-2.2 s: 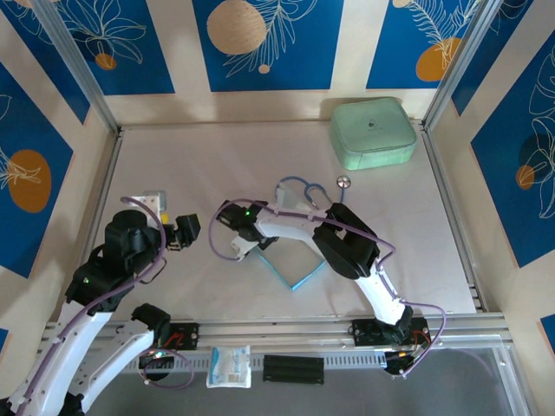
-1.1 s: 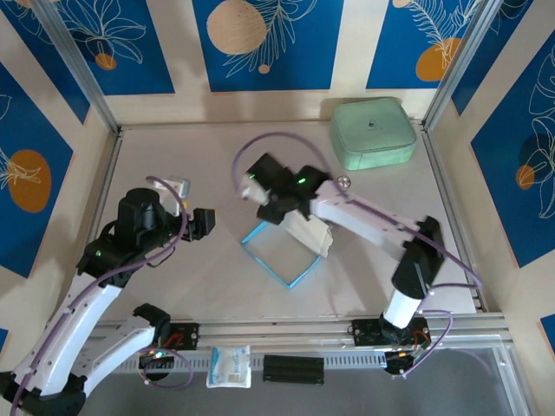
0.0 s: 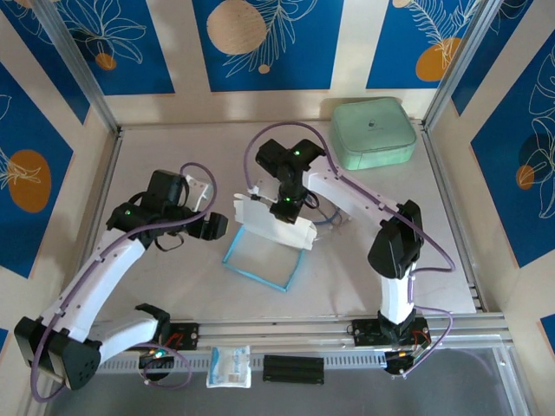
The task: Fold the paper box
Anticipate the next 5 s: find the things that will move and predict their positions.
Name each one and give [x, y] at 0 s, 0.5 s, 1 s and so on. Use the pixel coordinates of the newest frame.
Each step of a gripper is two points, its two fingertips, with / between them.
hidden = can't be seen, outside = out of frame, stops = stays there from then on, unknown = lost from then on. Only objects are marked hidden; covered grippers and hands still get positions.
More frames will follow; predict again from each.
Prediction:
blue paper box: [271, 243] [254, 241] [254, 236] [254, 232] [254, 228] [254, 224] [256, 221] [256, 220] [256, 220] [250, 218] [243, 216]
robot's left gripper: [198, 215]/[223, 223] [193, 210]/[215, 228] [208, 214]/[220, 226] [212, 217]/[215, 219] [209, 211]/[211, 212] [210, 211]/[212, 212] [210, 211]/[212, 212] [211, 211]/[212, 212] [211, 212]/[212, 212] [208, 208]/[210, 208] [199, 201]/[215, 202]
robot's right gripper: [287, 217]/[287, 217] [266, 209]/[266, 208] [263, 203]/[263, 202] [263, 199]/[263, 199] [257, 204]/[256, 191] [283, 202]/[288, 179] [285, 201]/[288, 181] [284, 194]/[284, 176] [281, 186]/[281, 179] [276, 180]/[276, 180] [270, 184]/[270, 184]

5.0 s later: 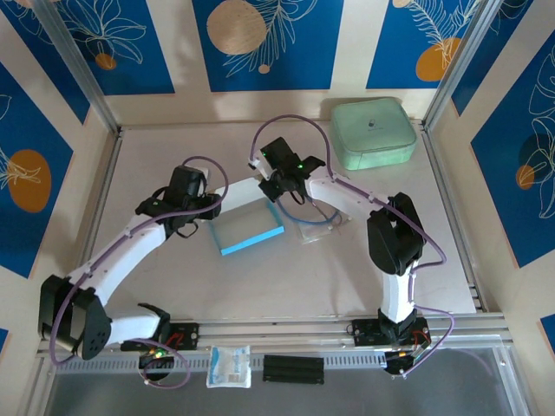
blue paper box: [243, 216] [239, 213] [237, 210] [236, 210] [235, 209] [236, 191] [240, 181] [246, 207] [255, 223] stops
robot's left gripper: [199, 201]/[215, 202] [184, 198]/[209, 208] [185, 196]/[205, 208] [191, 199]/[202, 206] [192, 200]/[195, 201] [196, 192]/[201, 191] [199, 187]/[208, 186] [194, 173]/[215, 186] [202, 186]/[220, 205] [210, 202]/[221, 212] [212, 209]/[213, 210]
robot's right gripper: [270, 184]/[270, 184] [270, 186]/[270, 186] [269, 187]/[269, 186] [268, 187]/[268, 187] [267, 186]/[267, 186] [270, 182]/[270, 182] [263, 176]/[263, 176] [289, 181]/[289, 181] [289, 195]/[289, 195] [289, 195]/[289, 195] [286, 192]/[286, 191]

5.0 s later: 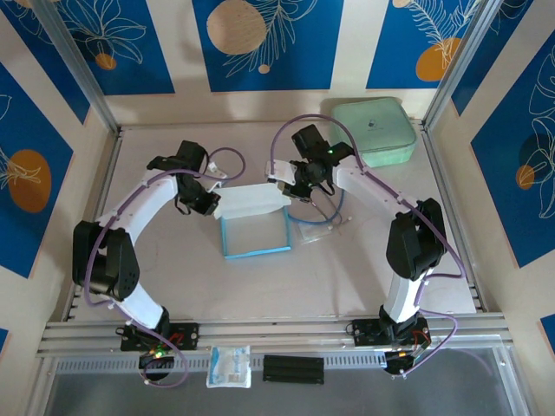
blue paper box: [253, 220] [251, 215] [251, 214] [251, 214] [250, 211] [247, 207] [244, 215] [244, 222] [243, 227] [242, 231] [241, 232]
robot's left gripper: [212, 209]/[213, 210] [213, 203]/[214, 203] [215, 204]/[215, 204] [215, 204]/[215, 204] [214, 203]/[215, 203] [214, 200]/[214, 200] [210, 208]/[211, 208] [212, 213]/[213, 213] [213, 219]/[213, 219] stops
robot's right gripper: [286, 192]/[286, 191] [276, 192]/[280, 187] [284, 199]/[292, 190] [286, 196]/[290, 192] [286, 192]/[287, 191] [280, 187]/[280, 187] [276, 198]/[277, 198] [276, 205]/[277, 205] [277, 212]/[277, 212] stops

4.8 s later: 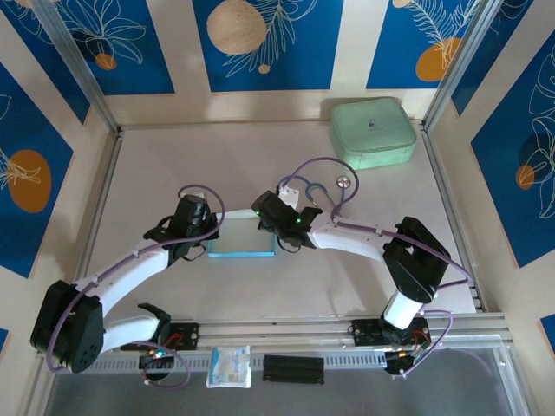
robot's left gripper: [211, 223]/[212, 223] [213, 224]/[213, 224] [211, 229]/[211, 229] [203, 254]/[213, 252] [197, 254]/[213, 251] [185, 239]/[202, 237] [189, 193]/[208, 191] [200, 202]/[216, 198] [209, 214]/[217, 211] [207, 216]/[216, 212] [210, 219]/[219, 215]
robot's right gripper: [276, 215]/[276, 215] [275, 216]/[276, 216] [275, 224]/[275, 224] [282, 235]/[282, 235] [277, 239]/[301, 241] [273, 242]/[305, 242] [292, 218]/[314, 233] [272, 213]/[287, 224] [273, 220]/[280, 226] [273, 214]/[289, 225] [267, 239]/[281, 253]

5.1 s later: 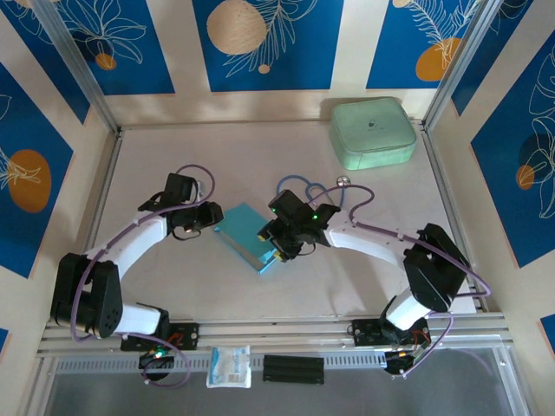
blue paper box: [249, 237] [249, 233] [252, 226] [250, 226] [250, 226] [250, 225] [252, 225] [256, 225] [260, 227] stops
robot's left gripper: [212, 220]/[221, 217] [213, 228]/[222, 225] [198, 232]/[218, 225] [203, 209]/[220, 208] [213, 221]/[226, 220] [219, 225]/[225, 224] [219, 232]/[224, 232] [214, 236]/[220, 237] [211, 237]/[222, 238] [220, 238]/[230, 237] [216, 219]/[233, 218]
robot's right gripper: [265, 238]/[277, 251] [272, 238]/[282, 248] [279, 210]/[292, 219] [279, 212]/[295, 219] [272, 225]/[286, 231] [276, 230]/[284, 234] [278, 234]/[284, 236] [283, 232]/[290, 233] [289, 228]/[303, 229] [290, 227]/[297, 228] [292, 213]/[303, 216]

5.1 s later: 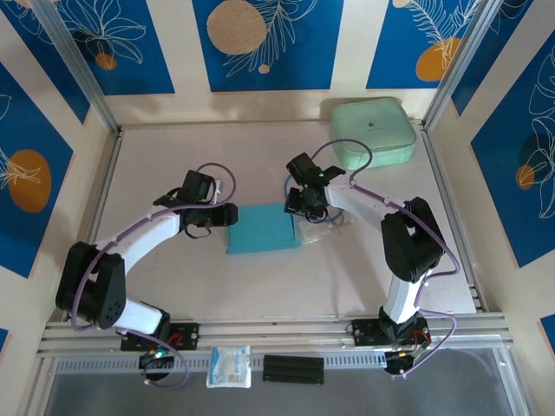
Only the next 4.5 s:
blue paper box: [262, 228] [261, 227] [252, 227] [247, 226] [248, 224] [237, 214] [225, 208] [217, 205] [214, 203] [235, 201]
robot's left gripper: [217, 217]/[234, 216] [228, 228]/[234, 227] [208, 225]/[226, 220] [212, 228]/[230, 219] [233, 217]/[236, 212] [221, 213]/[225, 208] [201, 206]/[204, 198] [202, 207]/[205, 199] [206, 208]/[208, 199] [186, 199]/[199, 179]
robot's right gripper: [292, 211]/[305, 214] [288, 220]/[293, 221] [276, 224]/[281, 226] [283, 222]/[286, 223] [281, 223]/[287, 226] [247, 229]/[267, 208] [230, 240]/[232, 213] [233, 226]/[238, 198] [237, 209]/[239, 198] [256, 209]/[259, 200]

